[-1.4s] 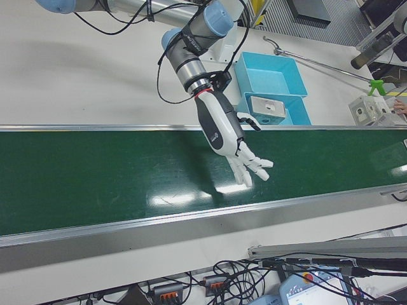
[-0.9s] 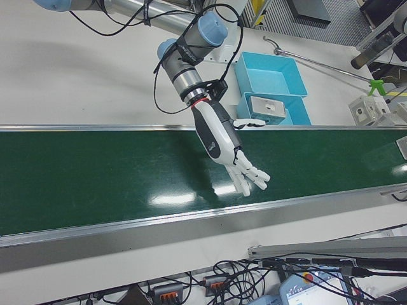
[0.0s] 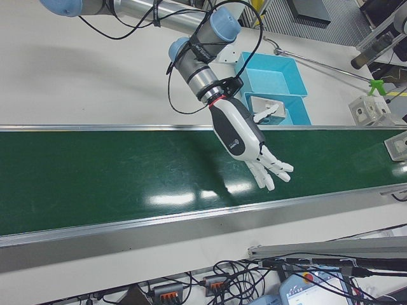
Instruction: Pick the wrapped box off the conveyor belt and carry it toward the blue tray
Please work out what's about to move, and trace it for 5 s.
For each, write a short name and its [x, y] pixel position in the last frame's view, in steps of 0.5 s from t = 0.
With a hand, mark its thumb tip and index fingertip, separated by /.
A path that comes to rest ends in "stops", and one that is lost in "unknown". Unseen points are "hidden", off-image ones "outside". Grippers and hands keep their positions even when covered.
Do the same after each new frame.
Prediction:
plastic-wrapped beige box: [403, 145] [400, 144] [394, 143] [388, 143] [382, 142] [374, 142] [366, 143] [355, 143] [344, 143] [333, 144] [321, 144]
white five-fingered robot hand: [278, 106]/[293, 169] [280, 107]/[292, 167] [279, 108]/[291, 168] [278, 109]/[290, 169] [277, 110]/[289, 170] [274, 111]/[286, 172] stops

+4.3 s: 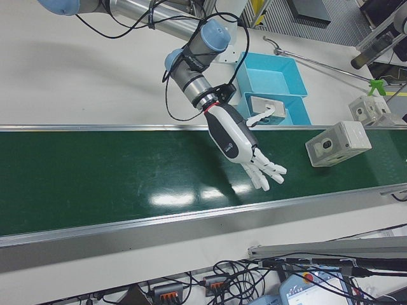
plastic-wrapped beige box: [338, 144] [327, 144] [315, 144] [304, 145] [292, 145] [281, 144] [274, 141] [283, 129] [311, 104] [328, 90] [316, 104]
white five-fingered robot hand: [273, 111]/[286, 172] [273, 112]/[285, 172] [272, 112]/[283, 173] [269, 116]/[278, 175] [268, 117]/[277, 175] [265, 118]/[276, 172] [259, 121]/[274, 165] [272, 110]/[285, 152] [306, 84]/[311, 130] [330, 65]/[333, 114] [330, 65]/[339, 112]

